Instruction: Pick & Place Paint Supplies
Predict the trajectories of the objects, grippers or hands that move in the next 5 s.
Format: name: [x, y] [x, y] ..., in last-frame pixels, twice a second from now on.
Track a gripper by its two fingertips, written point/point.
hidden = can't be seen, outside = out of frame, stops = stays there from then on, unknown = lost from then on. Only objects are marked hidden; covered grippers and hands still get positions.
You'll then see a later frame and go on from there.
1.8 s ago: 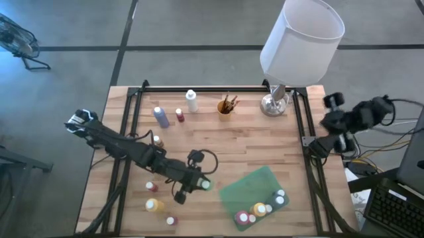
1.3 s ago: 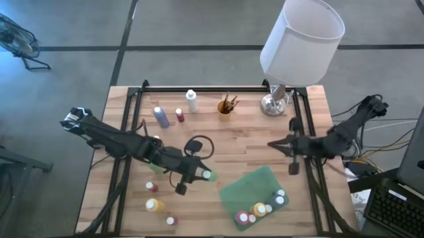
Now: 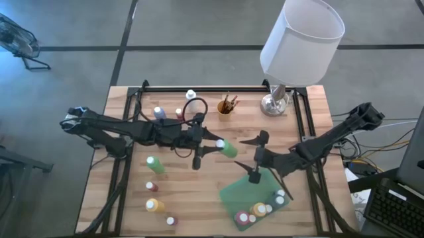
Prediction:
robot's left gripper: [223, 139]/[223, 147] [224, 139]/[223, 146] [224, 139]/[223, 147] [223, 139]/[223, 148] [211, 131]/[211, 146] [217, 138]/[217, 153] [225, 136]/[226, 155] [234, 138]/[235, 157] [234, 141]/[234, 153] [233, 141]/[234, 154] [231, 146]/[231, 157]
robot's right gripper: [234, 161]/[239, 143] [222, 158]/[229, 141] [224, 156]/[229, 144] [225, 154]/[228, 145] [228, 151]/[231, 143] [228, 153]/[231, 144] [226, 154]/[229, 145] [226, 154]/[229, 145] [226, 154]/[229, 145] [226, 158]/[230, 144] [240, 167]/[240, 150]

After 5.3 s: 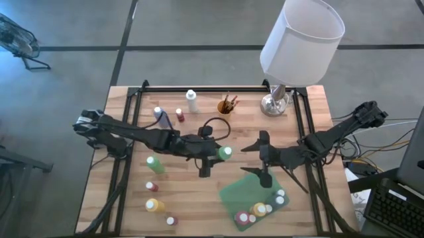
large green paint bottle: [221, 155] [219, 160] [218, 160] [218, 159] [218, 159] [219, 159] [241, 165] [260, 172] [266, 177] [270, 183] [272, 184]
robot's left gripper: [224, 149]/[224, 160] [223, 156]/[223, 167] [223, 156]/[222, 167] [223, 156]/[222, 167] [223, 156]/[222, 167] [222, 151]/[221, 165] [213, 139]/[213, 154] stops
robot's right gripper: [241, 168]/[241, 152] [235, 163]/[236, 149] [224, 165]/[225, 152] [223, 163]/[224, 153] [224, 160]/[224, 155] [225, 159]/[225, 153] [244, 162]/[244, 157] [263, 172]/[264, 166] [267, 179]/[268, 174] [271, 181]/[272, 176] [273, 183]/[274, 178]

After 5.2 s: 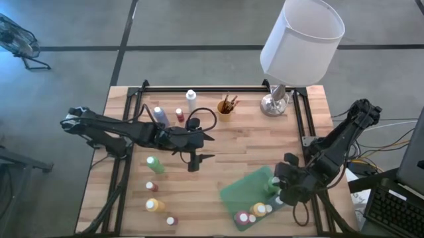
robot's left gripper: [214, 139]/[214, 154] [214, 139]/[214, 154] [214, 139]/[214, 154] [214, 139]/[214, 154] [214, 139]/[214, 154] [214, 139]/[214, 154] [214, 139]/[214, 154] [213, 139]/[213, 154] [199, 128]/[203, 141] [191, 159]/[189, 174] [177, 188]/[171, 204]
robot's right gripper: [274, 184]/[275, 179] [275, 186]/[275, 181] [275, 186]/[276, 181] [276, 186]/[276, 181] [277, 186]/[277, 180] [276, 189]/[276, 180] [276, 192]/[276, 179] [269, 188]/[268, 172] [255, 154]/[260, 141] [250, 144]/[256, 131] [255, 129]/[264, 116]

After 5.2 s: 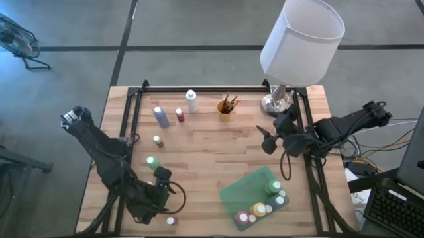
small magenta paint bottle: [172, 221] [172, 221] [172, 221] hidden hidden hidden hidden hidden hidden hidden [227, 157]
robot's left gripper: [175, 194]/[169, 210] [175, 203]/[168, 218] [176, 210]/[169, 225] [176, 214]/[170, 229] [175, 213]/[170, 228] [175, 215]/[170, 227] [174, 217]/[171, 225] [175, 218]/[173, 225] [194, 200]/[191, 207] [212, 171]/[211, 178] [224, 152]/[224, 159]
robot's right gripper: [257, 126]/[266, 113] [256, 125]/[266, 112] [257, 124]/[266, 113] [257, 124]/[265, 114] [257, 125]/[266, 114] [256, 126]/[266, 113] [257, 126]/[266, 113] [258, 125]/[266, 114] [252, 137]/[257, 127] [242, 163]/[243, 150] [237, 169]/[239, 153]

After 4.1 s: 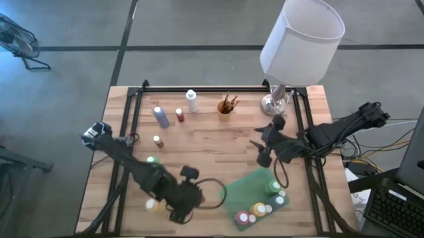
small magenta paint bottle: hidden hidden [230, 157] [237, 156] [238, 157] [239, 156] [240, 154] [241, 153] [241, 154] stops
robot's left gripper: [198, 194]/[196, 201] [215, 166]/[214, 173] [226, 152]/[226, 158] [232, 150]/[232, 157] [233, 150]/[233, 157] [233, 150]/[232, 158] [233, 150]/[232, 158] [222, 142]/[222, 157] [217, 147]/[218, 158] [228, 148]/[228, 161] [231, 149]/[230, 163]
robot's right gripper: [250, 140]/[254, 130] [241, 165]/[243, 152] [236, 169]/[238, 152] [233, 167]/[235, 150] [230, 163]/[232, 150] [230, 160]/[231, 152] [230, 160]/[231, 152] [235, 156]/[236, 149] [240, 159]/[240, 152] [236, 160]/[237, 152] [235, 161]/[236, 153]

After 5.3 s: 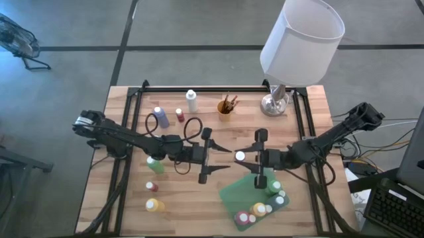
small magenta paint bottle: [240, 157] [240, 157] [240, 158] [240, 158] [240, 157] [238, 157] [230, 156] [223, 156] stops
robot's left gripper: [232, 151]/[231, 166] [238, 151]/[237, 166] [245, 152]/[244, 166] [247, 153]/[246, 164] [246, 154]/[246, 163] [242, 153]/[242, 161] [224, 151]/[224, 158] [216, 155]/[215, 162] stops
robot's right gripper: [235, 162]/[235, 153] [235, 162]/[235, 154] [235, 162]/[235, 154] [235, 162]/[235, 154] [235, 163]/[235, 153] [239, 165]/[239, 149] [244, 170]/[244, 151] [240, 163]/[241, 145] [230, 166]/[230, 150] [224, 167]/[225, 149] [224, 163]/[224, 152]

